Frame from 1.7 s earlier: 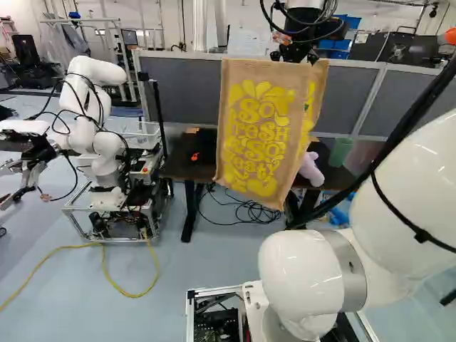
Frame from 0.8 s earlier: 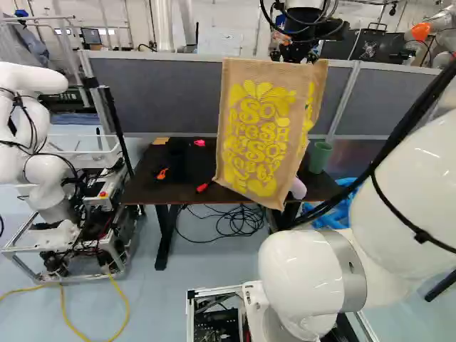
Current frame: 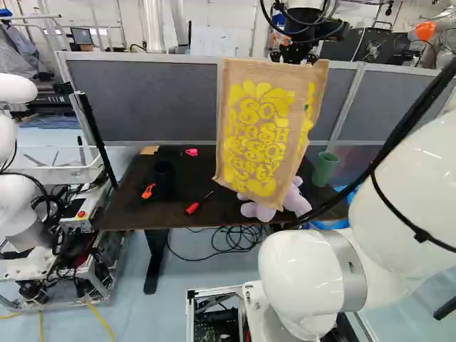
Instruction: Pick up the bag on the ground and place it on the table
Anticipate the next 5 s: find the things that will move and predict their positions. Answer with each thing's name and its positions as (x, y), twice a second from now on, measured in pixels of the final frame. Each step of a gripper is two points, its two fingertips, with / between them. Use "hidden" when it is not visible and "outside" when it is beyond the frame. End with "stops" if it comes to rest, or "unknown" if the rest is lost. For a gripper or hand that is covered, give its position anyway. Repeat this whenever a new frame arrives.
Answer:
burlap tote bag with yellow lemon print: (270, 130) (269, 127) (268, 124) (267, 120) (266, 117) (264, 114) (264, 112) (268, 108) (274, 104) (276, 102) (276, 101)
robot's right gripper: (280, 113)/(281, 114) (279, 112)/(280, 112) (278, 109)/(279, 110) (276, 107)/(277, 107) (273, 105)/(274, 105) (272, 104)/(273, 104) (270, 102)/(271, 102) (271, 100)/(272, 100) (271, 99)/(271, 99) (270, 98)/(270, 98) (267, 96)/(267, 97)

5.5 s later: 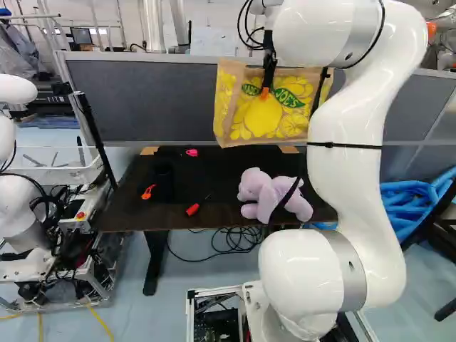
burlap tote bag with yellow lemon print: (271, 104) (267, 110) (262, 116) (259, 122) (257, 127) (256, 131) (256, 135) (255, 139) stops
robot's right gripper: (262, 100)/(262, 100) (257, 106)/(257, 106) (253, 112)/(253, 113) (251, 118)/(251, 118) (249, 123)/(249, 124) (247, 129)/(248, 129) (247, 129)/(248, 130) (246, 125)/(249, 131) (246, 119)/(251, 128) (248, 114)/(253, 122) (250, 109)/(255, 115)

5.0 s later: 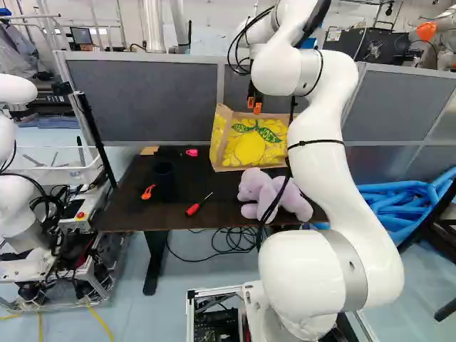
burlap tote bag with yellow lemon print: (255, 139) (253, 135) (252, 132) (249, 127) (244, 119) (241, 113) (240, 111) stops

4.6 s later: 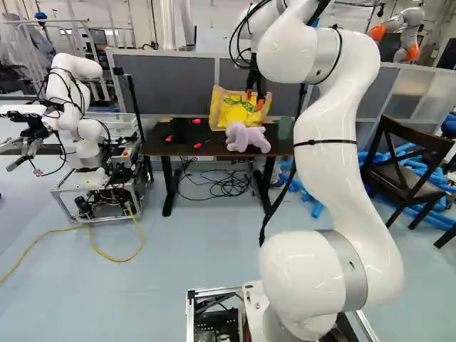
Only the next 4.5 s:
robot's right gripper: (248, 102)/(257, 112) (245, 104)/(256, 116) (241, 107)/(256, 122) (238, 112)/(256, 128) (236, 119)/(257, 134) (234, 127)/(259, 139) (234, 136)/(261, 144) (234, 144)/(264, 148) (235, 150)/(266, 151) (236, 153)/(267, 152)

